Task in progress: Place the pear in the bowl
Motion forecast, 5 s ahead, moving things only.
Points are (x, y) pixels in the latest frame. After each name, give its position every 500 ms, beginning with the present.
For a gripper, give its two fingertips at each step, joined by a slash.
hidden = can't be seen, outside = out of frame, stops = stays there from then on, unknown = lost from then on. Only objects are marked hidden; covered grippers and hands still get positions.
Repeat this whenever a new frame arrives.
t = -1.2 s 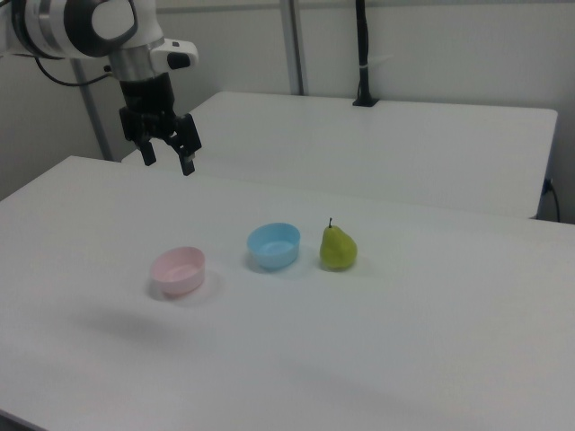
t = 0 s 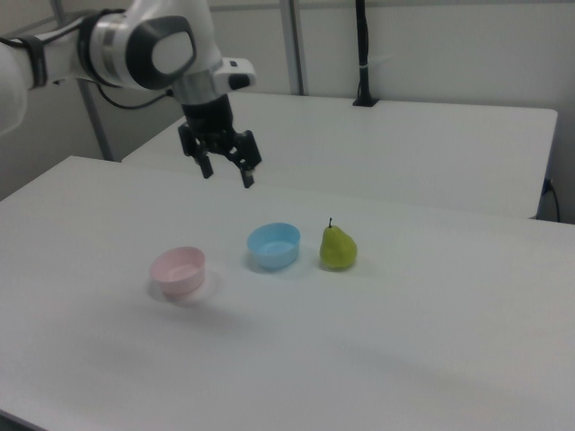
green pear: (338, 248) (338, 248) (338, 248) (338, 248) (340, 247) (344, 247) (329, 237) (287, 229) (212, 227) (188, 243) (174, 264)
gripper: (249, 185)/(212, 177) (301, 209)/(266, 200) (328, 224)/(293, 216) (352, 240)/(318, 232) (358, 251)/(324, 244) (358, 250)/(331, 244) (356, 231)/(328, 226) (304, 230)/(276, 227) (220, 226)/(195, 222) (194, 250)/(169, 246) (190, 253)/(158, 249)

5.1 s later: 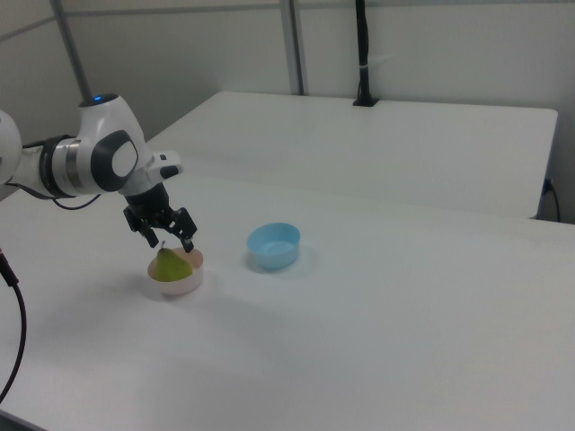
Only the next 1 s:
gripper: (189, 250)/(157, 246) (182, 212)/(151, 208) (179, 187)/(142, 184)

